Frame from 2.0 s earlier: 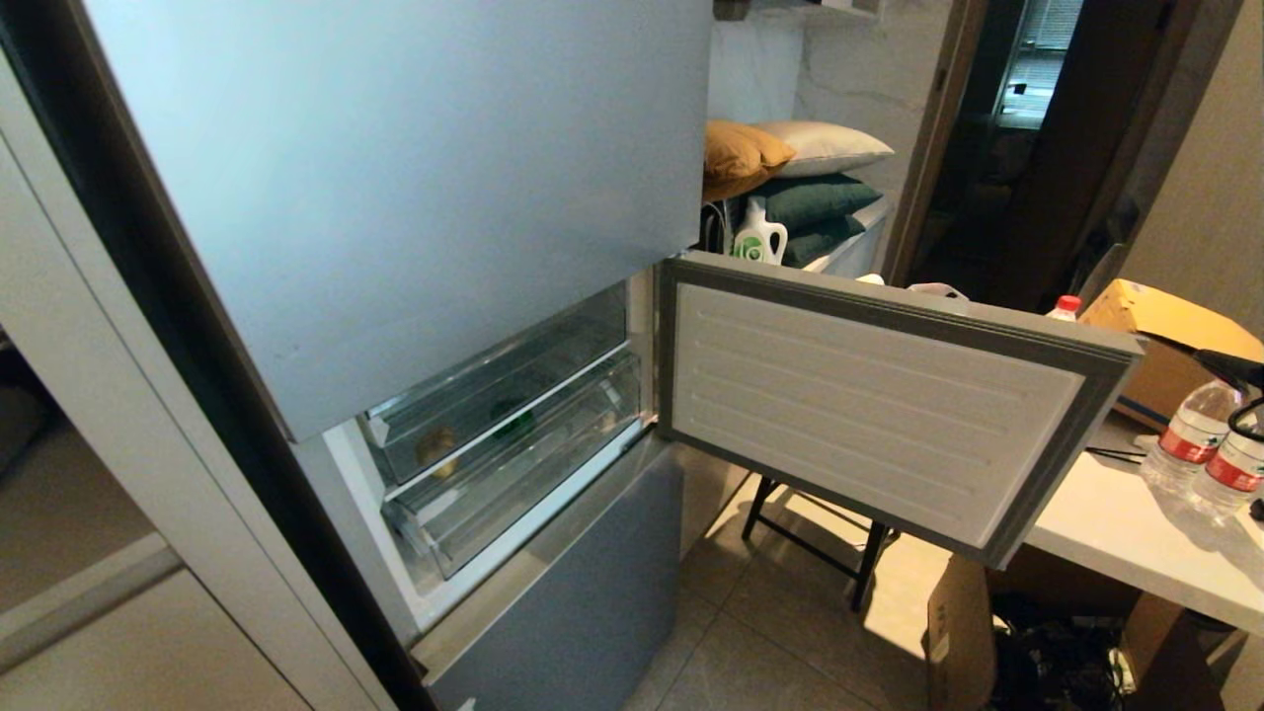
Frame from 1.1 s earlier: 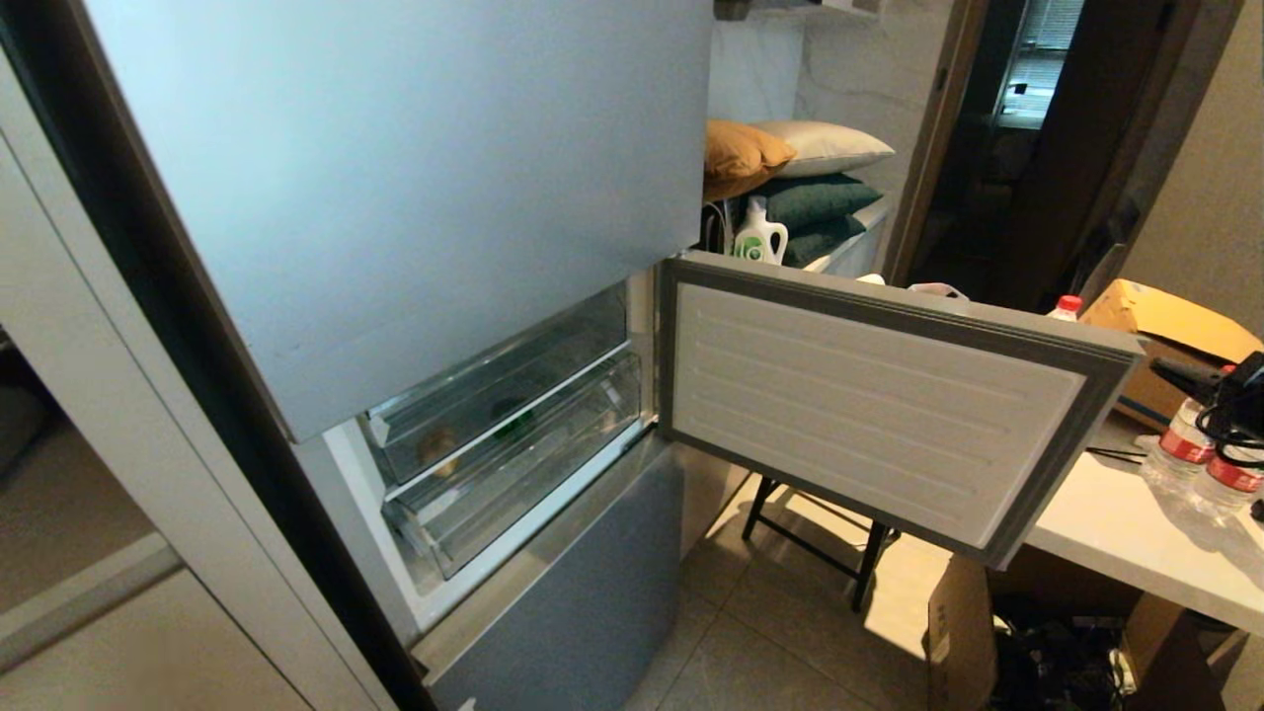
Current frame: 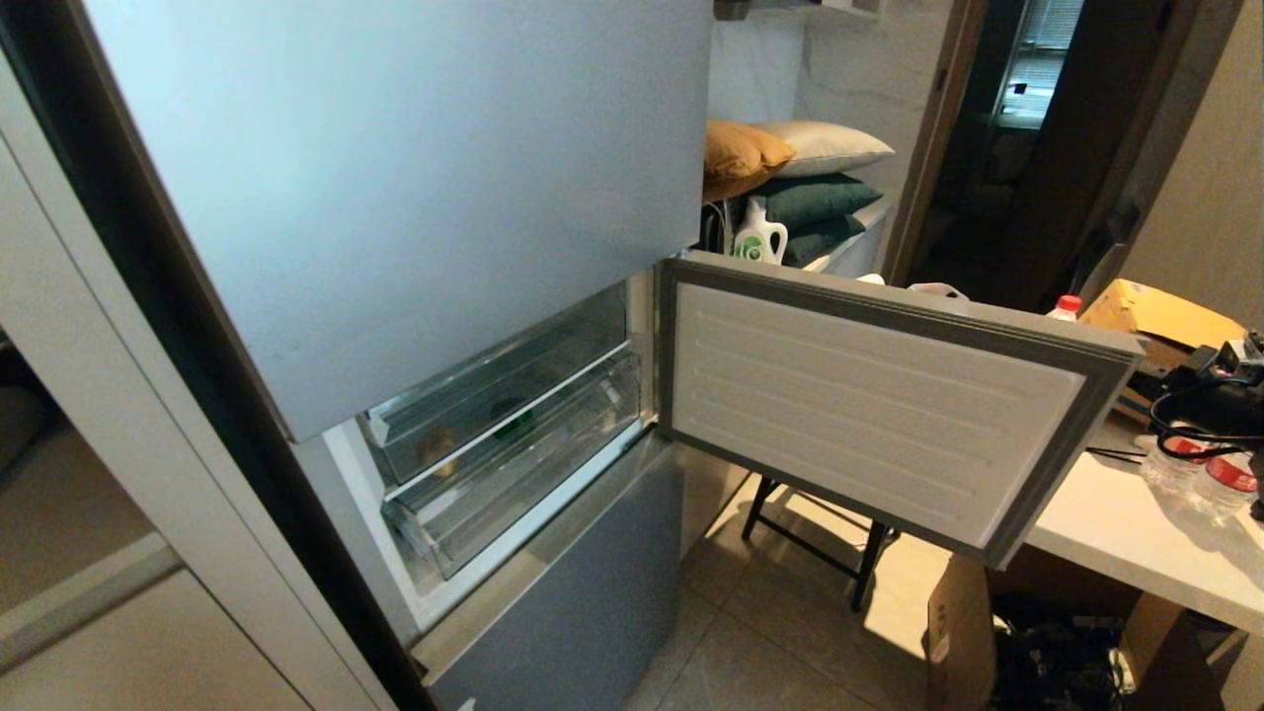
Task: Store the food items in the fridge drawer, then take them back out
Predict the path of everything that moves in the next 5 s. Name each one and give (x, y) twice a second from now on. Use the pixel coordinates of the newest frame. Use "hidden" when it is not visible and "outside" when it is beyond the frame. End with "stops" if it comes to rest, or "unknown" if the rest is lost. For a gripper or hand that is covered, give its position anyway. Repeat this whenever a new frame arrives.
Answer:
silver middle fridge door: (873, 397) (873, 398) (879, 409) (879, 426) (877, 440) (872, 449) (869, 453) (864, 458) (827, 477) (770, 496) (711, 513)
robot's right gripper: (1129, 368) (1113, 386) (1084, 404) (1101, 410) (1137, 395) (1127, 366) (1064, 374) (973, 401) (865, 409) (837, 411) (818, 424)

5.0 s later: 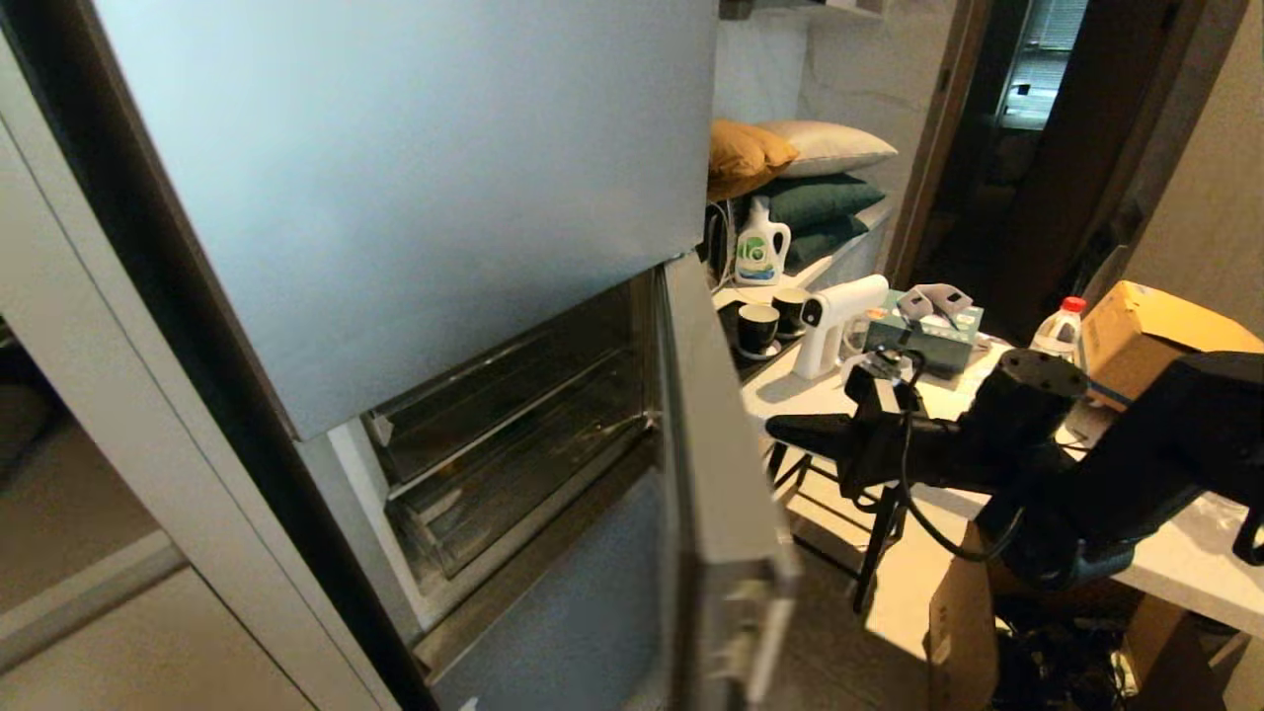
silver middle fridge door: (711, 513) (519, 448) stops
robot's right gripper: (818, 424) (813, 413) (829, 404) (975, 343) (1098, 465) (1225, 704) outside outside outside stops

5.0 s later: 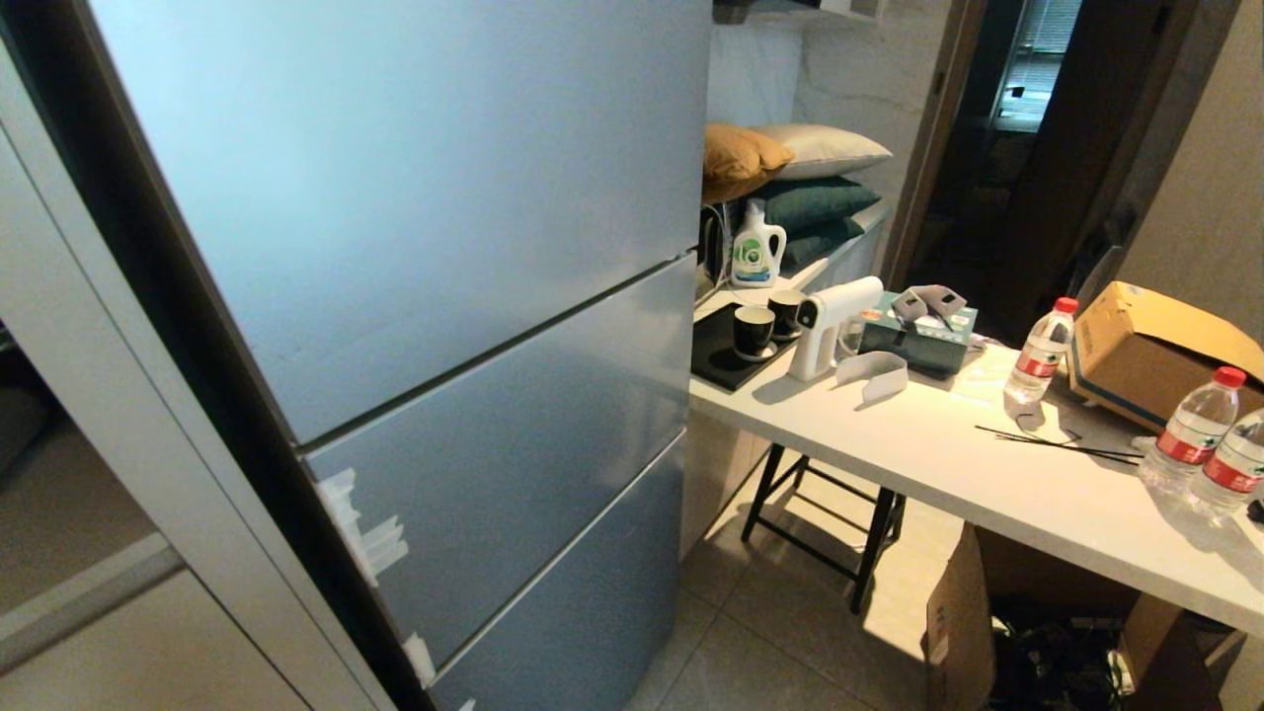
silver middle fridge door: (519, 448) (610, 440) (740, 455) (932, 505) (1124, 555) (1179, 570) (1185, 571) (1191, 573) (1191, 573) (1191, 573) (1171, 564)

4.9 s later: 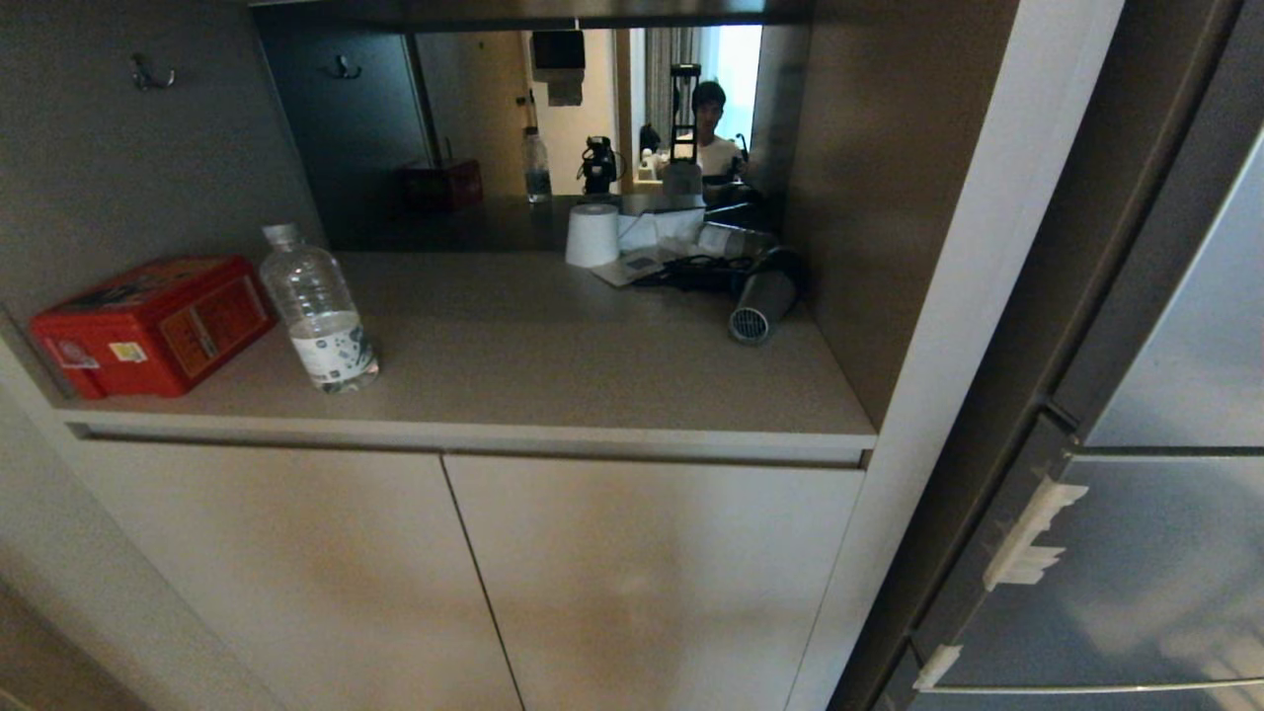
silver middle fridge door: (1191, 573) (1041, 504) (846, 467) (651, 442) (531, 450) (522, 447) (529, 434) stops
robot's left gripper: outside outside outside outside outside outside outside outside (220, 601) (249, 506) (258, 475)

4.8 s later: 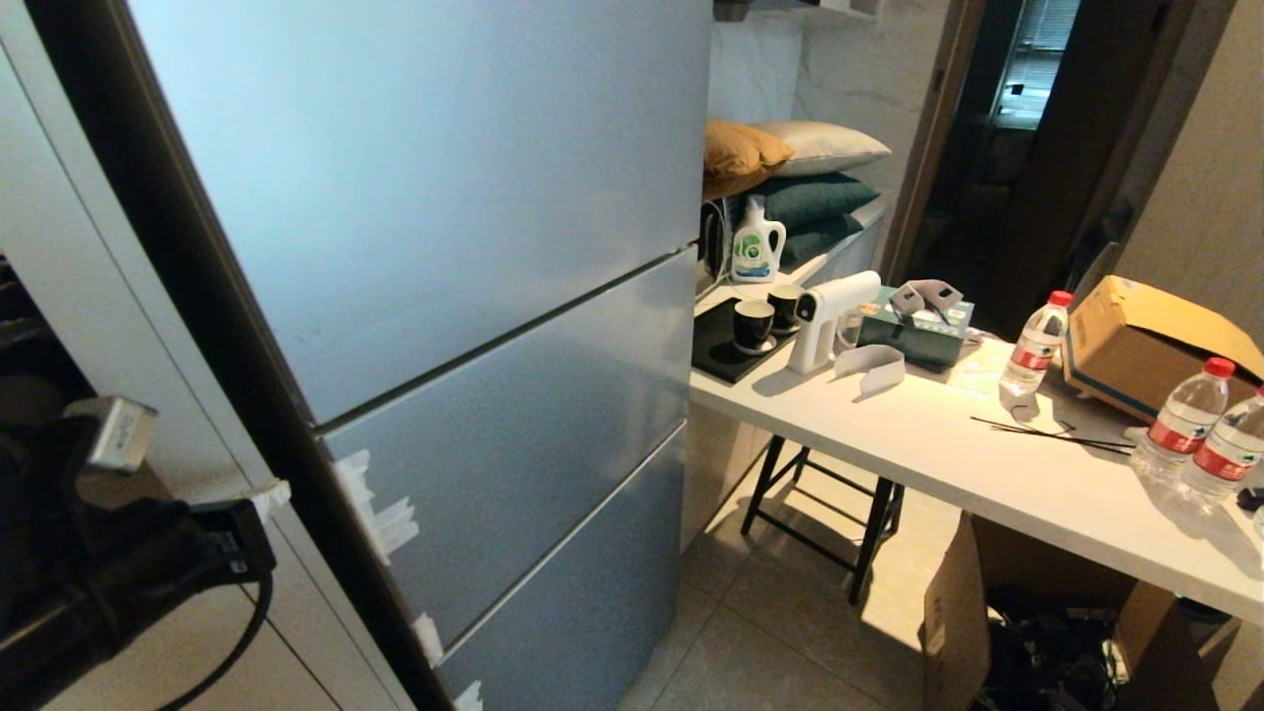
silver middle fridge door: (529, 434) (529, 434) (529, 434) (529, 434) (529, 434) (529, 434) (529, 434) (535, 436) (546, 441) (580, 449) (684, 445)
robot's left gripper: (249, 490) (276, 466) (297, 476) (319, 493) (332, 504) (316, 512) (309, 494) (327, 474) (383, 490) (418, 513) (459, 571)

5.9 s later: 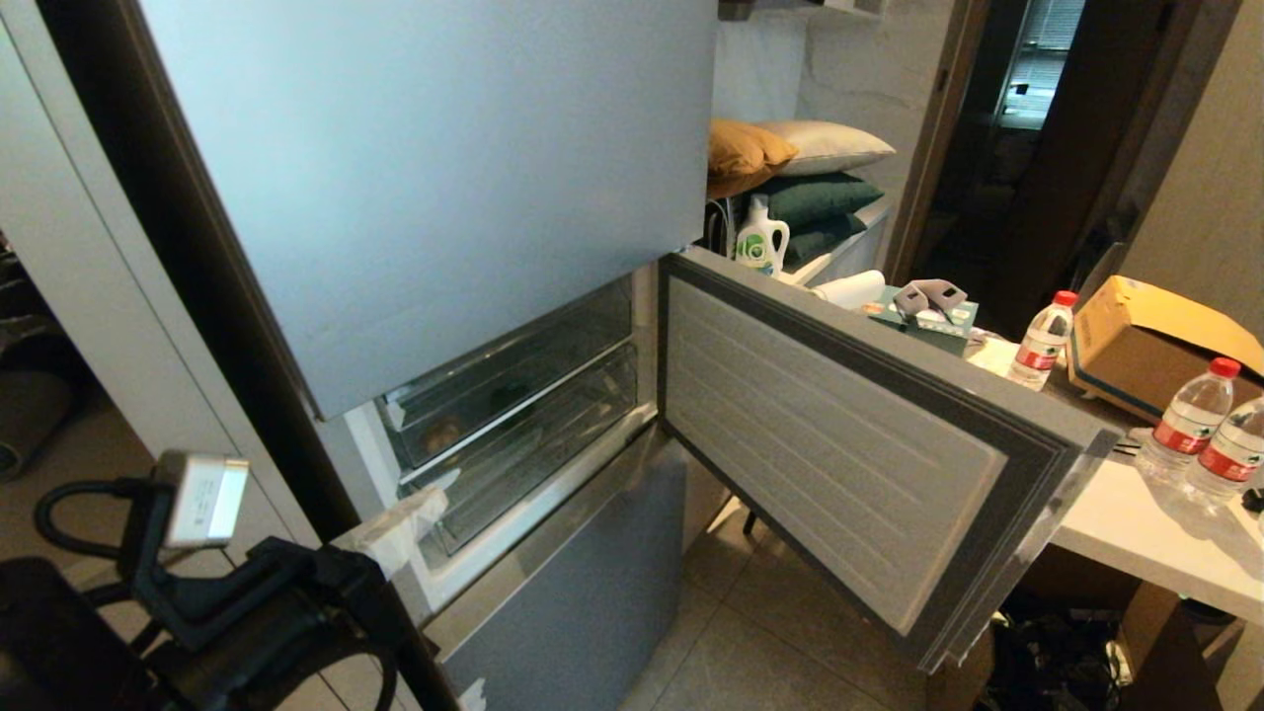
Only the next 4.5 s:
silver middle fridge door: (865, 438) (877, 395) (873, 393) (877, 401) stops
robot's left gripper: (408, 504) (355, 493) (335, 516) (316, 479) (178, 451) outside outside outside outside outside

